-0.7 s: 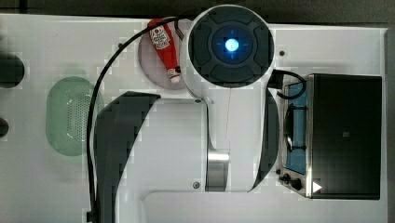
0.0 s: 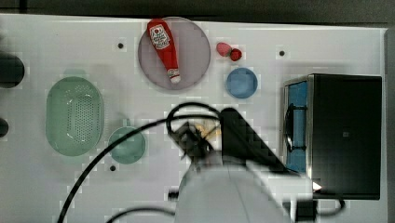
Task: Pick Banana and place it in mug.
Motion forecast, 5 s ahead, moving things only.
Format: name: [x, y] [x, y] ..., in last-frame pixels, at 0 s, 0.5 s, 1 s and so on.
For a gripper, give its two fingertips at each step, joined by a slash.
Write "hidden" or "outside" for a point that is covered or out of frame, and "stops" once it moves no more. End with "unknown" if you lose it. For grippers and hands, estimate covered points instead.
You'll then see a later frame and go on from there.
yellow peeled banana: [206, 132] [206, 132] [206, 132] [206, 132] [206, 133] hidden hidden hidden [218, 135] [141, 137] [121, 143]
gripper: [229, 176]/[195, 137] [220, 150]/[198, 126] [219, 159]/[195, 142] [224, 141]/[199, 132] [222, 144]/[199, 136] [214, 139]/[202, 135] [216, 138]/[205, 134] [221, 139]/[207, 135] [216, 143]/[201, 138] [154, 153]/[139, 147] [100, 163]/[87, 158]

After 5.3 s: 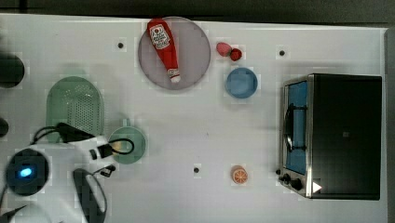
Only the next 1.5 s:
yellow peeled banana: [106, 147] [124, 143] hidden hidden
gripper: [104, 162]/[93, 157] [124, 161]/[101, 147] [128, 146]/[101, 129] [144, 147]/[115, 122]

